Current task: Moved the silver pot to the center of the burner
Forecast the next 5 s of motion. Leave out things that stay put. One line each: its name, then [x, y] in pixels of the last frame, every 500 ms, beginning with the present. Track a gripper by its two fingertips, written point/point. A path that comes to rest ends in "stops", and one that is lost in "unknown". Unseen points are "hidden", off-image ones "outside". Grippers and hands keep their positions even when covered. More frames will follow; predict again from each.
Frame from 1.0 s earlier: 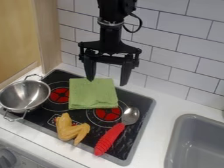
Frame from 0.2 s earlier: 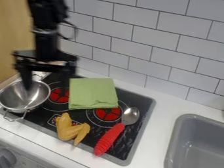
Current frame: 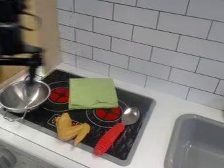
silver pot: [25, 97] [25, 97] [25, 97] [23, 93] [26, 88] [34, 79] [56, 80] [77, 81] [90, 82] [89, 84] [88, 85]
black robot gripper: [0, 85]/[31, 85] [0, 92]/[14, 90] [0, 103]/[10, 98] [0, 103]/[13, 98] [3, 95]/[11, 90] [9, 86]/[16, 82] [32, 86]/[39, 83] [55, 86]/[62, 83] [66, 87]/[75, 85] [57, 85]/[73, 83] [57, 66]/[86, 69]

